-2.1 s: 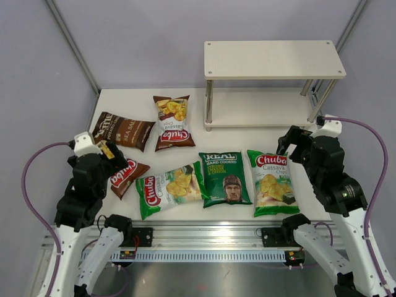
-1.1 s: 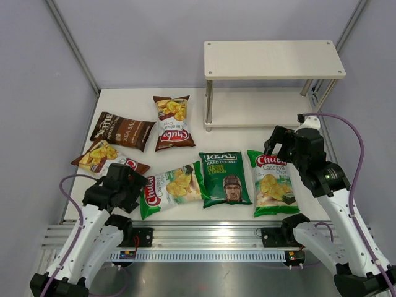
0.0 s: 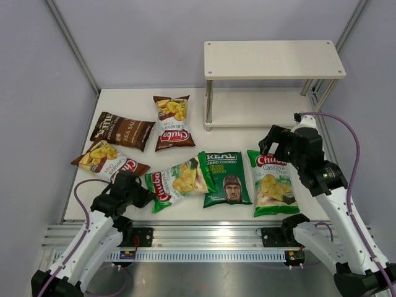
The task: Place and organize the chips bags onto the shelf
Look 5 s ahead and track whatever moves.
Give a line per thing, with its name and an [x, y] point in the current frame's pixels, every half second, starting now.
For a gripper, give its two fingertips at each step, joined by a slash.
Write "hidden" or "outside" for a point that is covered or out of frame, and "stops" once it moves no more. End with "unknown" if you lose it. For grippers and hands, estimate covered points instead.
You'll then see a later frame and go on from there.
green Chuba cassava chips bag: [181, 181] [182, 178] [179, 171] [178, 167] [173, 172] [178, 176] [178, 177] [178, 163] [178, 138] [182, 135] [186, 133]
robot's left gripper: [155, 195]/[155, 195] [154, 188]/[154, 188] [153, 173]/[153, 173] [157, 161]/[157, 161] [162, 162]/[162, 162] [165, 165]/[165, 165] [167, 165]/[167, 165] [144, 147]/[161, 154] [139, 147]/[158, 164] [165, 138]/[177, 153] [177, 134]/[180, 143]
robot's right gripper: [260, 143]/[282, 147] [253, 143]/[273, 147] [228, 148]/[242, 149] [213, 154]/[223, 152] [202, 155]/[207, 147] [188, 160]/[188, 147] [184, 170]/[179, 164] [180, 165]/[179, 163] [187, 130]/[187, 128] [192, 131]/[191, 129] [197, 127]/[197, 125]

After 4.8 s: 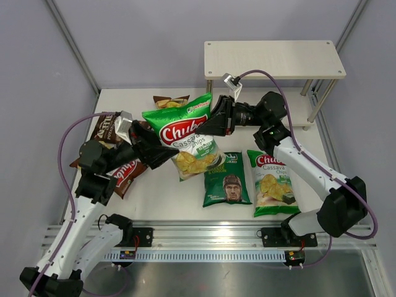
green Chuba cassava chips bag: [185, 135] [186, 130] [184, 121] [181, 106] [192, 92] [201, 86] [210, 81] [239, 64] [286, 54] [309, 51] [315, 50]
robot's left gripper: [174, 137]/[179, 149] [177, 133]/[180, 141] [173, 125]/[175, 130] [172, 109]/[172, 110] [180, 94]/[178, 93] [195, 91]/[192, 90] [197, 86]/[193, 85] [161, 99]/[171, 93] [147, 128]/[168, 128] [142, 148]/[164, 155] [143, 155]/[164, 162]
robot's right gripper: [195, 131]/[194, 129] [200, 126]/[200, 120] [210, 118]/[218, 109] [223, 137]/[232, 129] [218, 145]/[219, 137] [218, 125]/[221, 117] [220, 112]/[222, 110] [236, 89]/[239, 91] [295, 64]/[295, 70] [312, 62]/[310, 69] [319, 62]/[317, 69]

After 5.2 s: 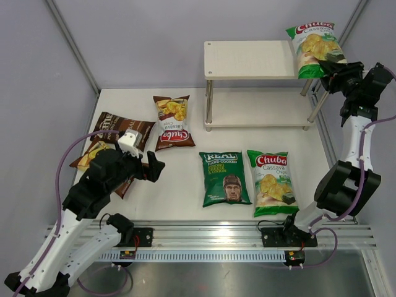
green Chuba cassava chips bag: [273, 183] [273, 183] [273, 183] [273, 183] [273, 183] [273, 183] [273, 183] [273, 183] [274, 183] [277, 183] [279, 178]
robot's left gripper: [143, 156]/[164, 163] [144, 156]/[165, 163] [144, 156]/[165, 163] [144, 156]/[165, 163] [144, 156]/[165, 163] [142, 155]/[163, 161] [175, 150]/[192, 151] [231, 158]/[250, 160] [248, 170]/[267, 170] [256, 174]/[273, 172] [272, 176]/[277, 175]
robot's right gripper: [320, 63]/[319, 70] [321, 65]/[318, 81] [324, 68]/[322, 78] [326, 62]/[324, 74] [327, 56]/[324, 77] [326, 65]/[327, 87] [313, 88]/[325, 104] [294, 124]/[310, 136] [285, 130]/[300, 140] [281, 131]/[294, 139] [278, 131]/[290, 139]

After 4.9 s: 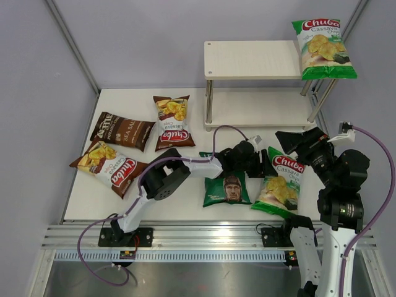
green Chuba cassava chips bag: [281, 183] [275, 164] [268, 145] [238, 122] [197, 95] [198, 92] [207, 94] [220, 91] [255, 59] [261, 51] [265, 52]
robot's left gripper: [267, 175]/[277, 174] [274, 176]/[275, 176] [269, 149]/[270, 149] [228, 121]/[229, 121] [185, 96]/[186, 95] [183, 93]/[183, 92] [194, 96]/[194, 95] [192, 97]/[201, 88] [154, 117]/[172, 114] [138, 149]/[160, 153] [141, 159]/[163, 163]
robot's right gripper: [278, 132]/[291, 140] [278, 131]/[291, 139] [278, 126]/[293, 132] [261, 138]/[270, 129] [253, 124]/[253, 121] [221, 130]/[222, 125] [218, 122]/[220, 118] [225, 114]/[227, 114] [253, 75]/[255, 78] [263, 59]/[264, 64] [266, 63]/[267, 76]

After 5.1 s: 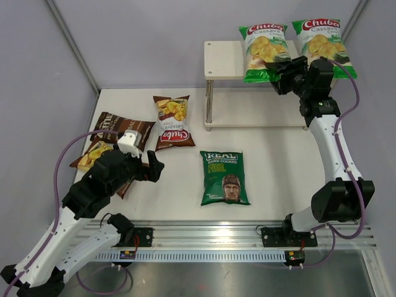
green Chuba cassava chips bag: [265, 53] [276, 50] [279, 51] [278, 52] [277, 50] stops
robot's left gripper: [141, 159]/[163, 164] [141, 160]/[163, 165] [141, 160]/[163, 165] [141, 160]/[163, 166] [142, 160]/[164, 166] [142, 161]/[163, 166] [142, 161]/[164, 166] [156, 162]/[176, 163] [191, 169]/[206, 167] [209, 172]/[221, 167] [216, 170]/[219, 168]
robot's right gripper: [267, 65]/[269, 76] [276, 62]/[276, 71] [281, 59]/[282, 74] [282, 63]/[283, 80] [283, 66]/[283, 73] [284, 63]/[285, 71] [289, 62]/[291, 78] [288, 72]/[297, 90] [268, 120]/[274, 129] [265, 130]/[268, 136] [262, 136]/[264, 143]

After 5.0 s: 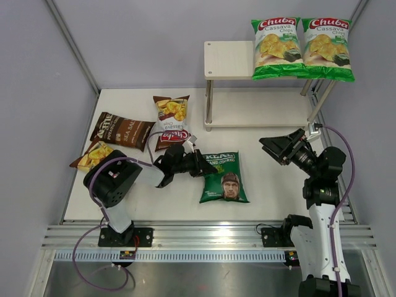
dark green REAL chips bag: [222, 178] [212, 162] [189, 139] [190, 135] [196, 137] [202, 134] [208, 105] [217, 64] [219, 48] [223, 50] [227, 52]
robot's left gripper: [215, 170]/[217, 169] [204, 155]/[204, 155] [177, 133]/[178, 133] [180, 132]/[181, 131] [185, 135]/[185, 134] [170, 135]/[179, 128] [138, 143]/[156, 138] [126, 153]/[147, 155] [123, 162]/[144, 167] stops
robot's right gripper: [261, 139]/[263, 146] [232, 160]/[236, 168] [219, 165]/[223, 170] [204, 163]/[207, 162] [204, 155]/[206, 155] [209, 148]/[210, 148] [211, 115]/[212, 116] [218, 68]/[219, 69] [218, 55]/[219, 56] [225, 62]/[226, 64] [227, 63]/[229, 68]

